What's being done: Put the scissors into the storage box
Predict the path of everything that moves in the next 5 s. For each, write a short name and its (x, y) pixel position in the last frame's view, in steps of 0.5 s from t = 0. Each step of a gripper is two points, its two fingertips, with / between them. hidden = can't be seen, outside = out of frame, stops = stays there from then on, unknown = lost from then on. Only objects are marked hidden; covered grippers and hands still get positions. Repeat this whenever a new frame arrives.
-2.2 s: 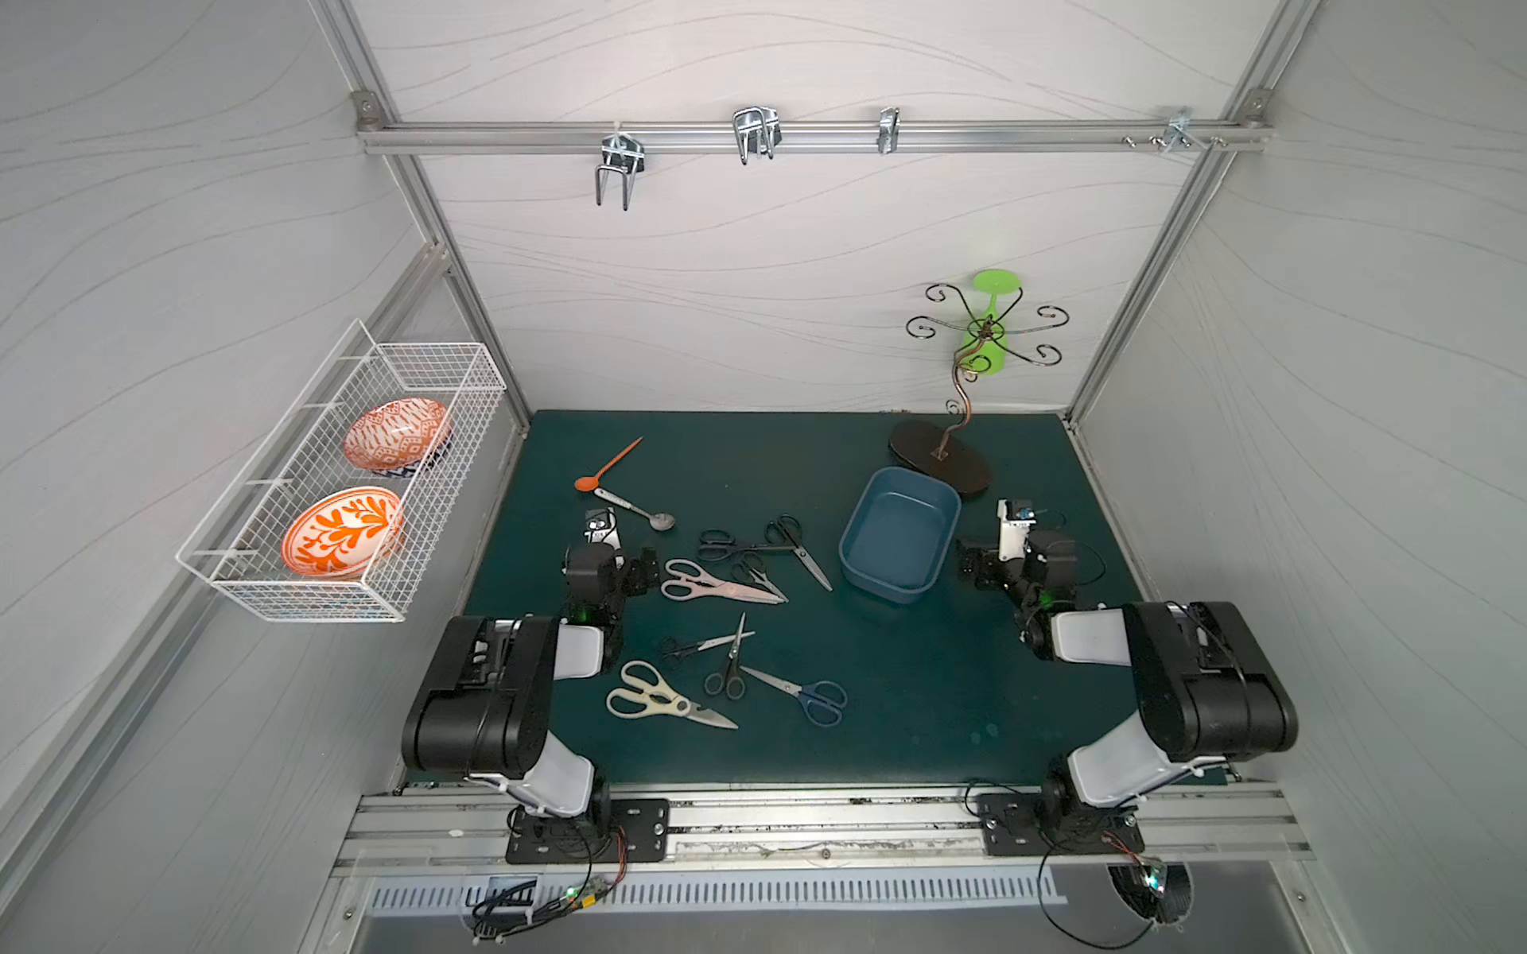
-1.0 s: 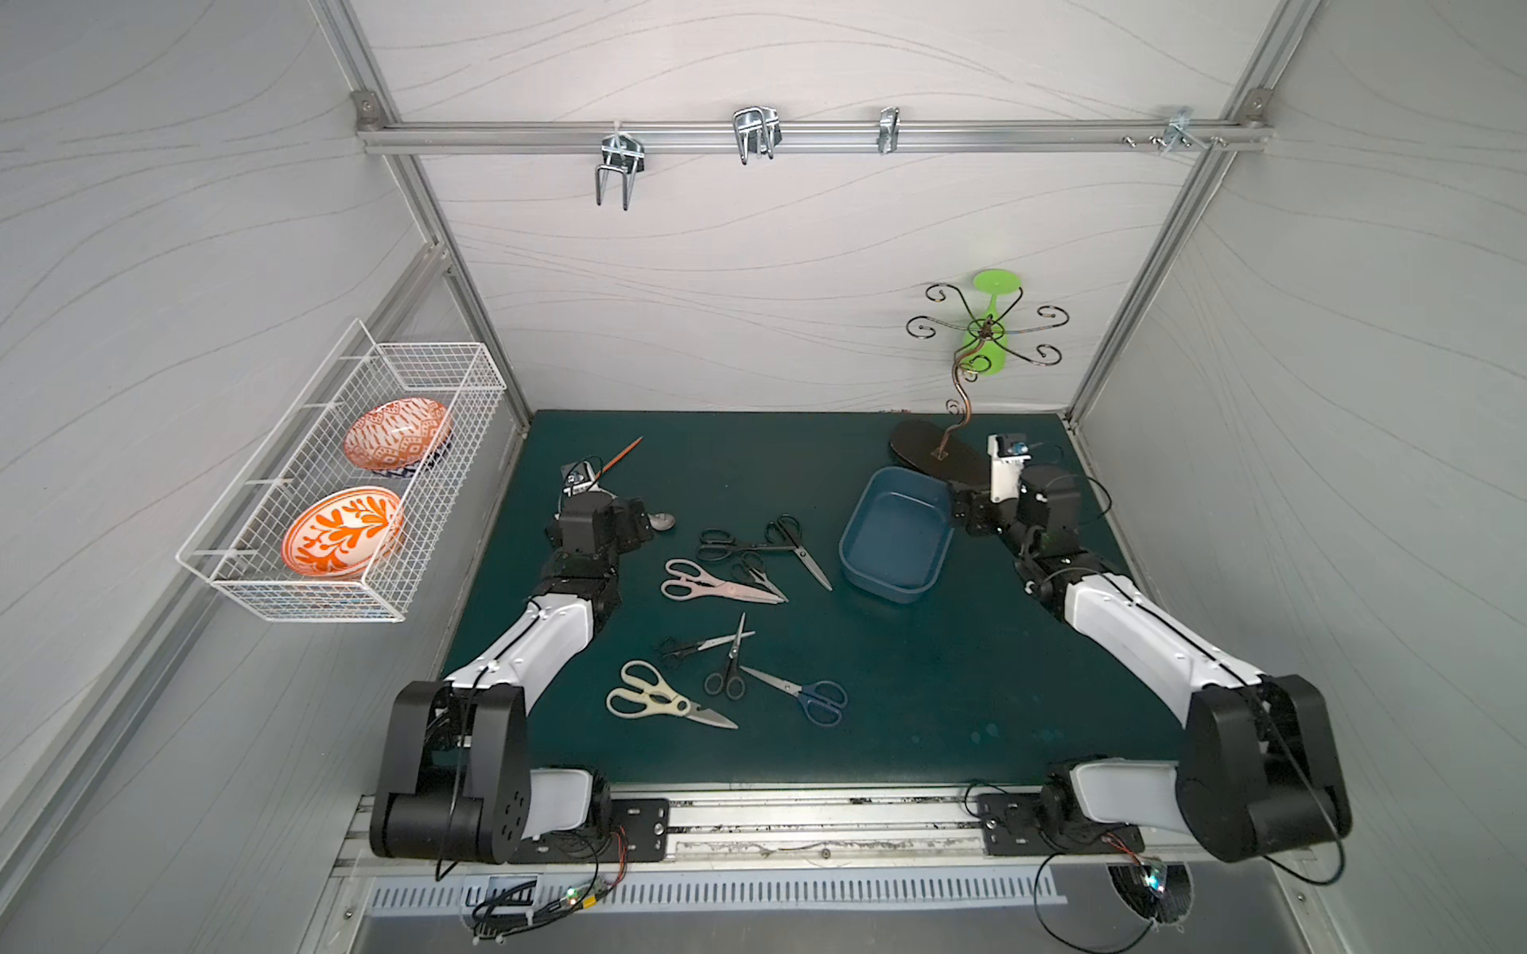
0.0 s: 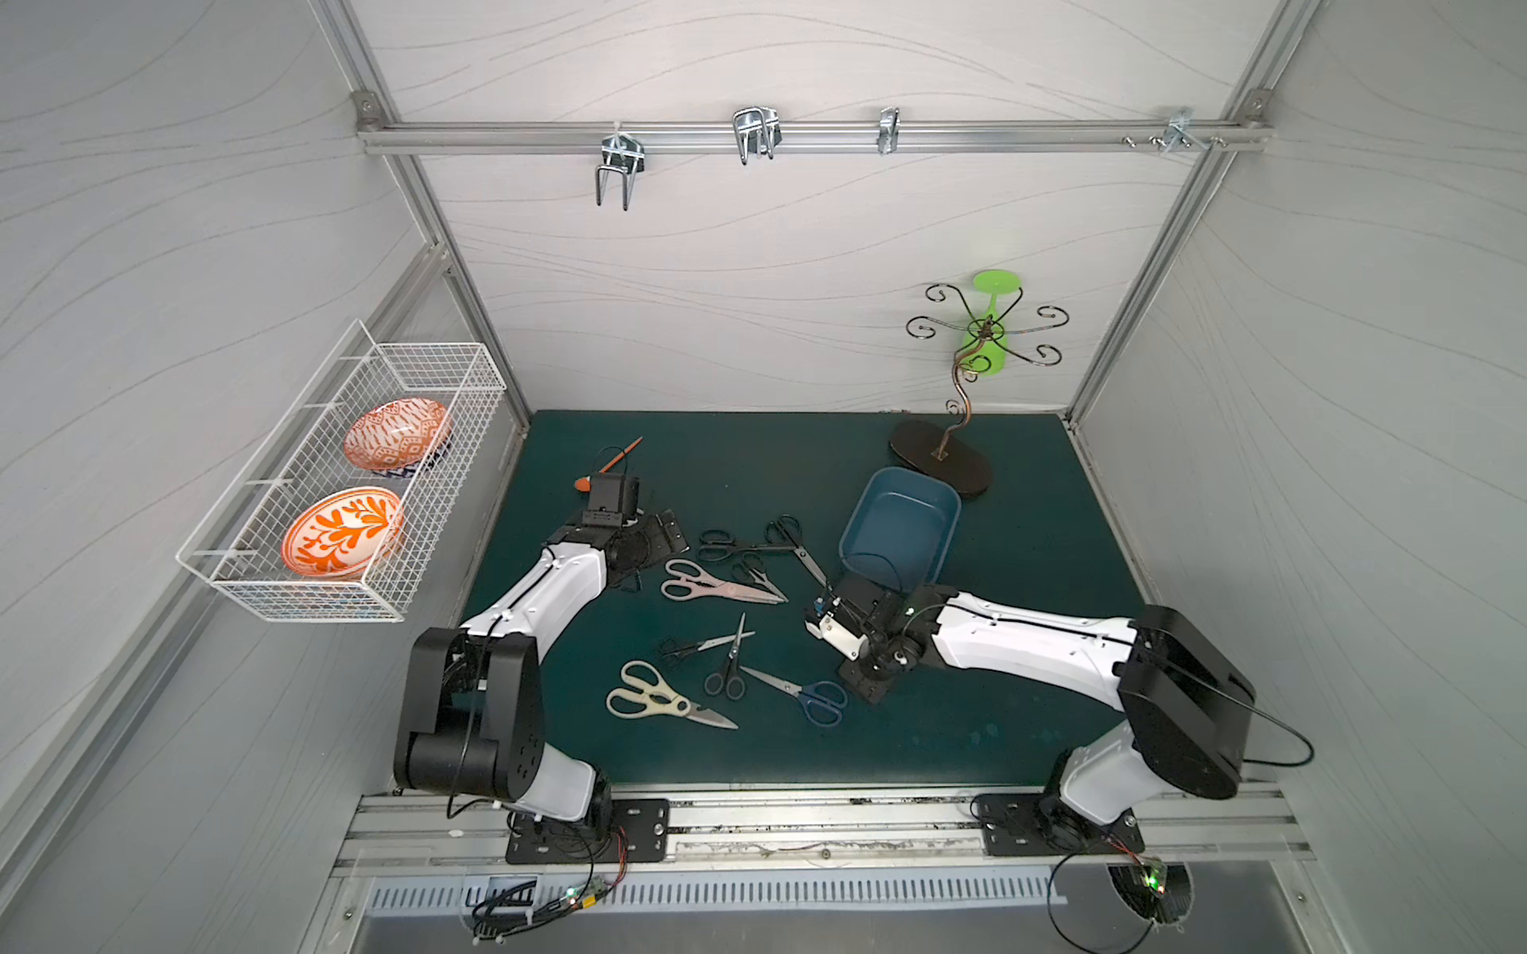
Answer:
blue-handled scissors: (799, 694) (799, 694) (798, 692) (800, 681) (827, 632) (895, 515) (899, 524) (894, 530) stops
left gripper: (678, 525)/(682, 551) (670, 521)/(676, 547) (663, 518)/(671, 544) (664, 517)/(671, 543) (666, 516)/(673, 541) (668, 518)/(675, 541) (668, 517)/(675, 540) (668, 515)/(675, 539) (668, 515)/(675, 539) (659, 513)/(668, 537) (632, 510)/(641, 533)
right gripper: (864, 701)/(842, 680) (847, 704)/(828, 684) (835, 704)/(822, 688) (835, 694)/(827, 684) (861, 653)/(853, 644) (904, 546)/(897, 537) (904, 548)/(897, 541) (900, 553)/(890, 544) (905, 556)/(887, 542) (842, 582)/(823, 564) (781, 642)/(761, 627)

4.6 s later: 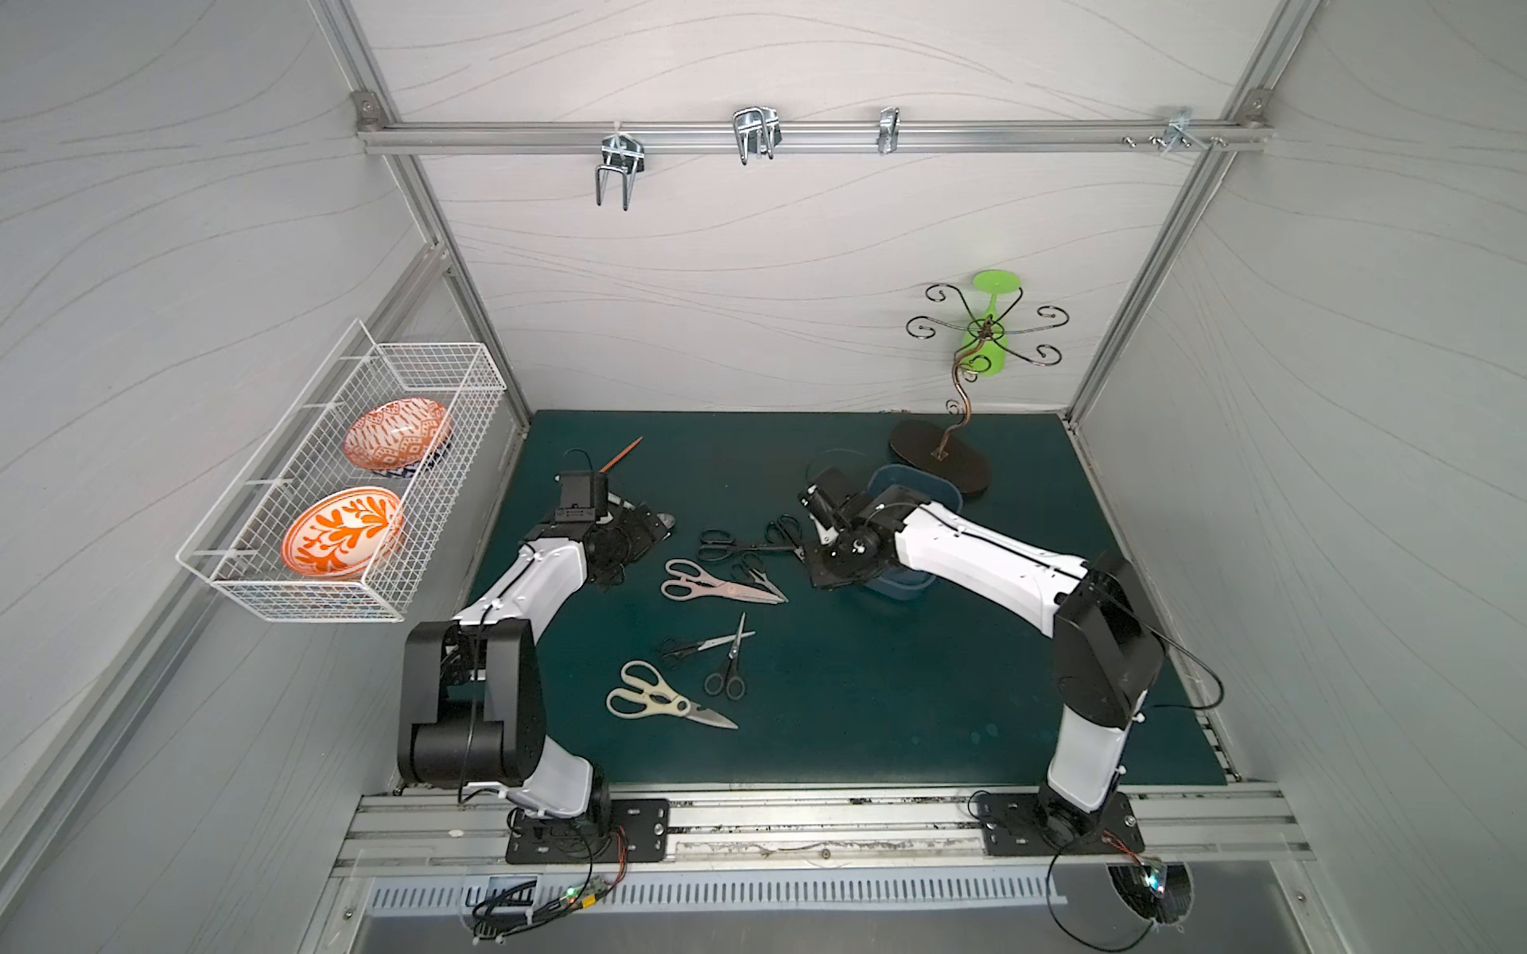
small black-handled scissors: (728, 663) (728, 663) (728, 663) (728, 663) (729, 663) (730, 662) (749, 632) (823, 548) (884, 521) (892, 531) (888, 535)
left gripper: (656, 513)/(666, 537) (626, 509)/(635, 532) (613, 508)/(623, 529) (613, 508)/(623, 529) (613, 507)/(623, 528) (613, 506)/(623, 527) (613, 504)/(623, 525) (617, 501)/(627, 522) (635, 504)/(644, 525) (645, 506)/(655, 527) (648, 507)/(657, 528)
right gripper: (825, 589)/(806, 570) (769, 656)/(750, 642) (744, 688)/(725, 676) (741, 692)/(724, 681) (738, 692)/(728, 683) (737, 691)/(730, 684) (754, 662)/(747, 654) (824, 576)/(817, 569) (884, 541)/(876, 533) (895, 548)/(884, 539) (897, 535)/(882, 524)

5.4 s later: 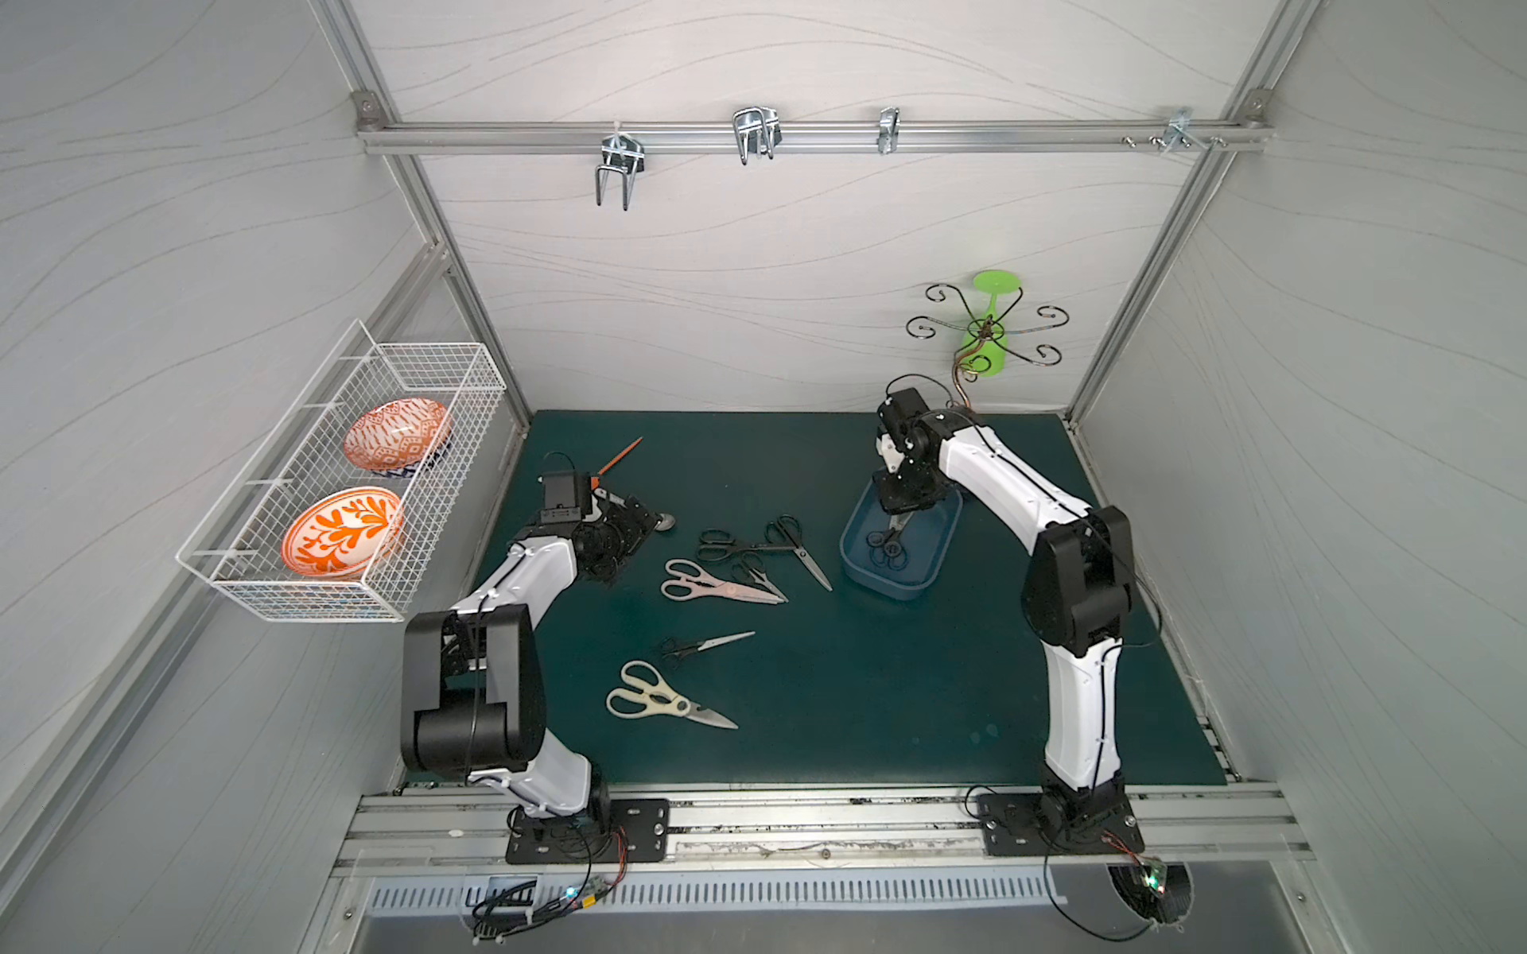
large black-handled scissors: (794, 549) (794, 549) (794, 549) (794, 549) (794, 549) (791, 549) (790, 544) (820, 503) (870, 492) (900, 516) (898, 525)
right gripper: (900, 518)/(880, 506) (809, 510)/(790, 498) (806, 520)/(787, 510) (802, 529)/(784, 520) (799, 534)/(784, 525) (798, 532)/(788, 526) (798, 527)/(790, 522) (831, 485)/(824, 479) (882, 474)/(875, 467) (912, 500)/(903, 493) (916, 507)/(900, 500)

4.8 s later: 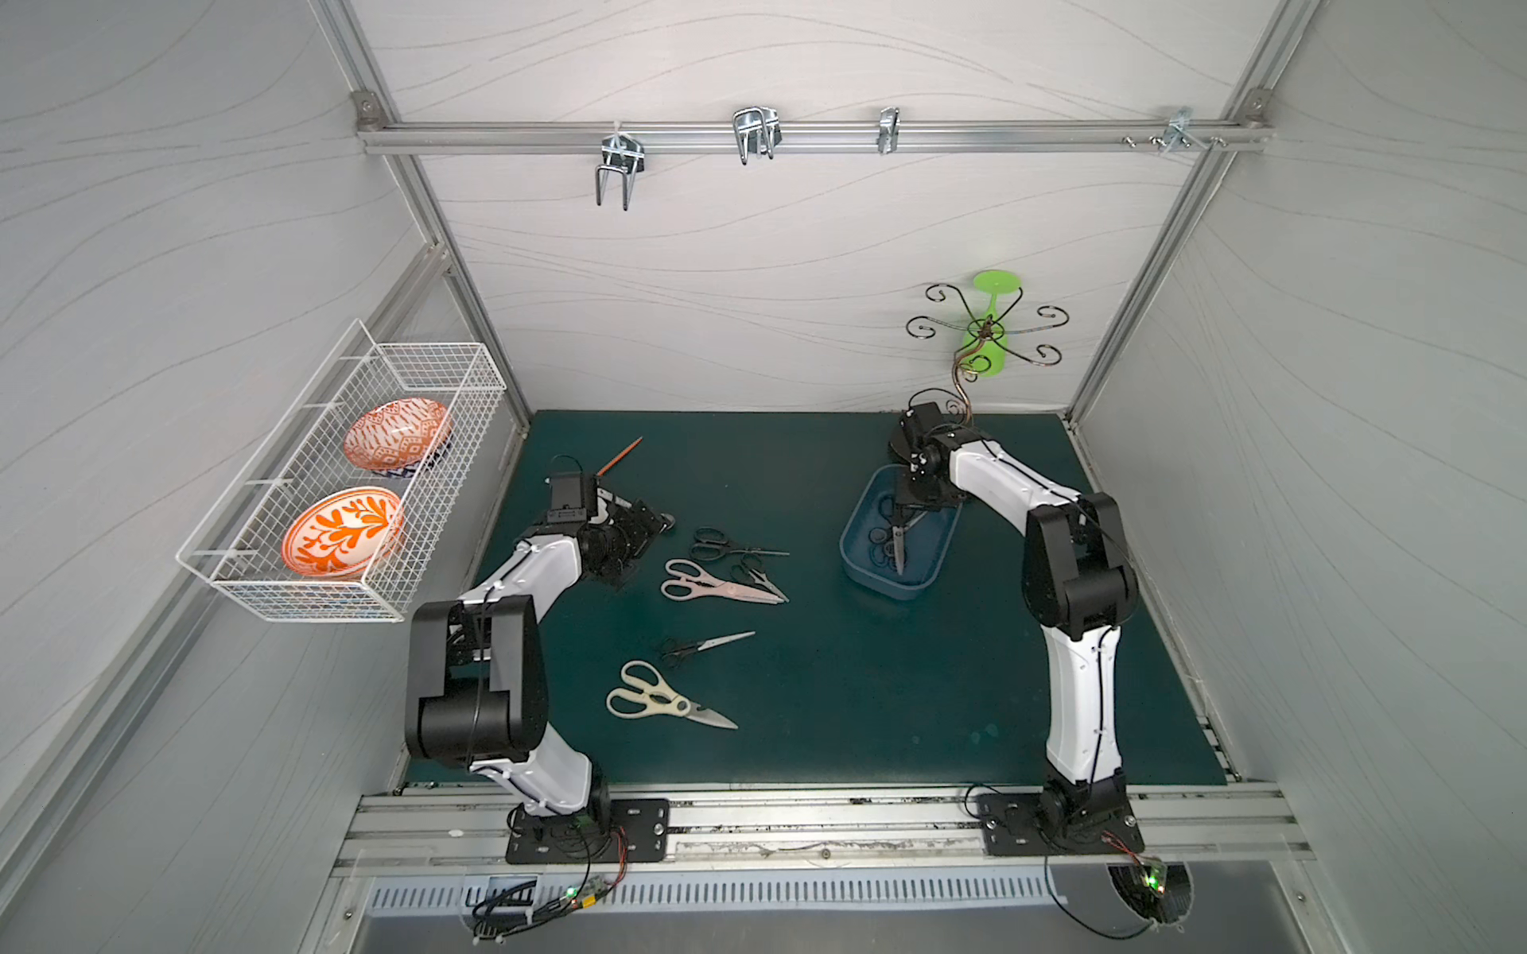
small dark scissors: (752, 570) (752, 570) (752, 570) (752, 570) (752, 570) (752, 570) (753, 571) (760, 565) (770, 545) (852, 516) (891, 527)
right gripper: (914, 510)/(902, 503) (903, 507)/(882, 498) (809, 538)/(790, 522) (769, 564)/(750, 551) (764, 569)/(745, 557) (762, 572)/(746, 560) (760, 572)/(748, 564) (761, 565)/(754, 558) (769, 543)/(761, 535) (849, 512)/(842, 505) (889, 520)/(882, 513)

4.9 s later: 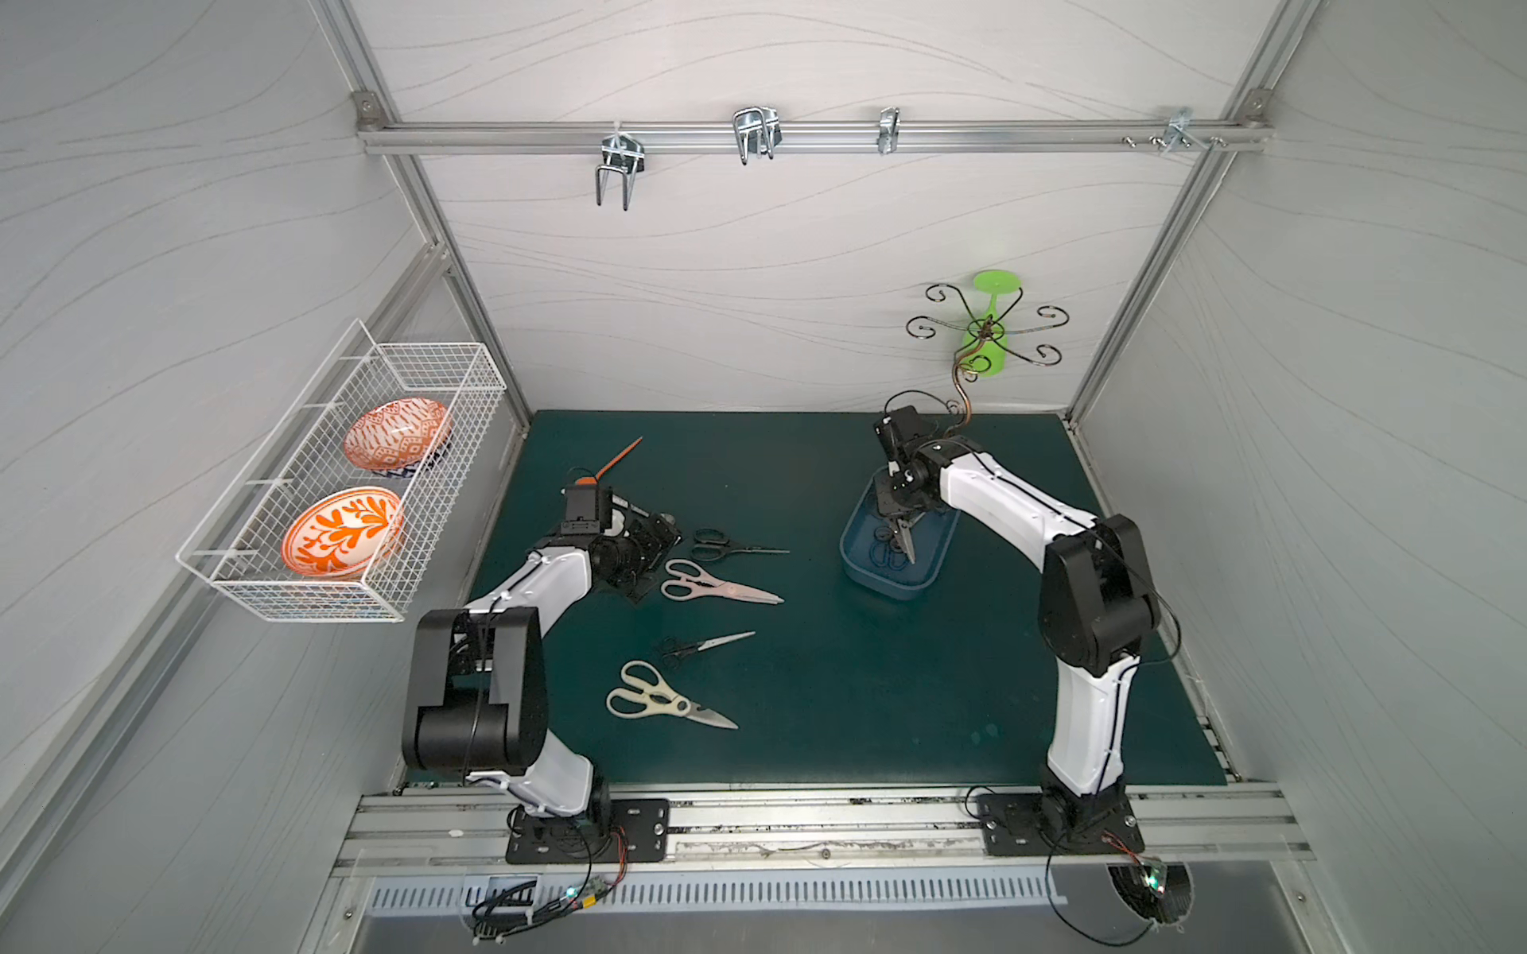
pink kitchen scissors: (718, 584) (718, 584) (718, 584) (718, 584) (718, 584) (718, 584) (717, 588) (716, 591) (751, 541) (791, 507) (809, 524)
left gripper: (675, 527)/(678, 551) (675, 527)/(678, 551) (675, 527)/(678, 551) (671, 565)/(661, 591) (679, 570)/(664, 595) (682, 575)/(666, 598) (680, 580)/(668, 596) (678, 582)/(671, 594) (714, 530)/(709, 542) (756, 491)/(751, 503) (777, 497)/(773, 509)
right gripper: (890, 518)/(883, 510) (883, 534)/(876, 527) (890, 534)/(873, 522) (902, 529)/(885, 513) (909, 541)/(894, 521) (911, 549)/(899, 528) (911, 553)/(900, 532) (911, 556)/(900, 534) (933, 550)/(924, 527) (938, 544)/(933, 520) (894, 536)/(891, 513)

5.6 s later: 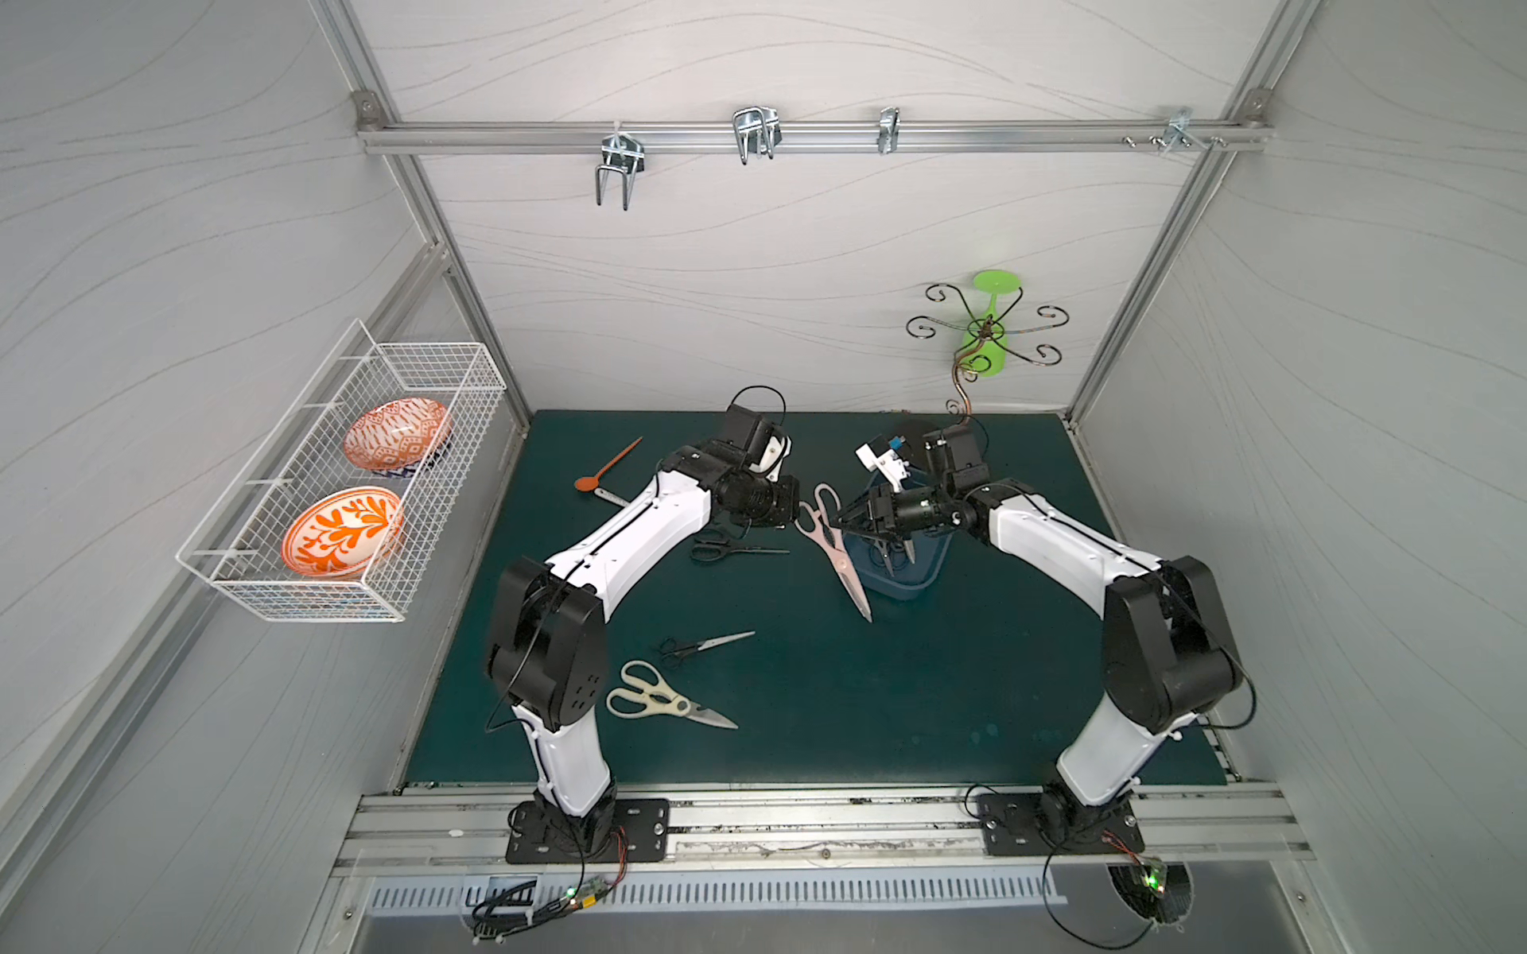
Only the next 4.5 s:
pink kitchen scissors: (833, 546) (835, 544) (857, 534) (901, 516) (893, 520) stops
left gripper: (804, 506)/(799, 518) (811, 500)/(806, 521) (792, 502)/(790, 531) (743, 521)/(743, 552) (726, 527)/(726, 558) (712, 536)/(705, 565) (709, 533)/(693, 560) (717, 538)/(695, 560) stops
right gripper: (840, 527)/(837, 503) (842, 520)/(839, 507) (869, 511)/(867, 501) (924, 499)/(922, 490) (913, 510)/(910, 496) (925, 515)/(922, 489) (929, 517)/(927, 491) stops

